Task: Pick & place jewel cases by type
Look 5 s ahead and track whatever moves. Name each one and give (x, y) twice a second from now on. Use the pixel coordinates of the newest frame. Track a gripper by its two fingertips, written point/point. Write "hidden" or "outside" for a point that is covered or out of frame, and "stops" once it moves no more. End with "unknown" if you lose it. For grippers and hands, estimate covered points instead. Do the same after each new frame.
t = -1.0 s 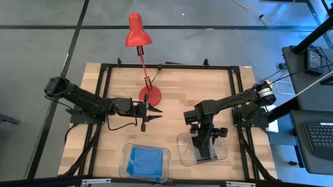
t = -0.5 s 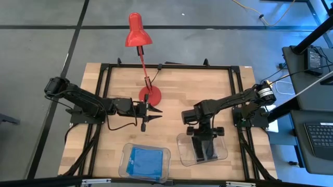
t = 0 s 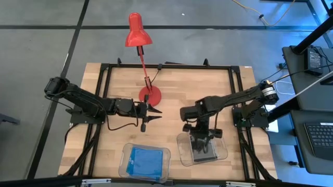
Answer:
robot's left gripper: (162, 113)/(162, 116) (152, 107)/(151, 111) (139, 100)/(139, 103) (136, 99)/(136, 101) (136, 96)/(136, 99) (136, 95)/(136, 98) (136, 96)/(136, 99) (133, 93)/(133, 95) stops
robot's right gripper: (206, 147)/(198, 145) (199, 134)/(193, 129) (193, 109)/(193, 103) (202, 90)/(207, 85) (205, 96)/(208, 91) (209, 99)/(211, 93) stops

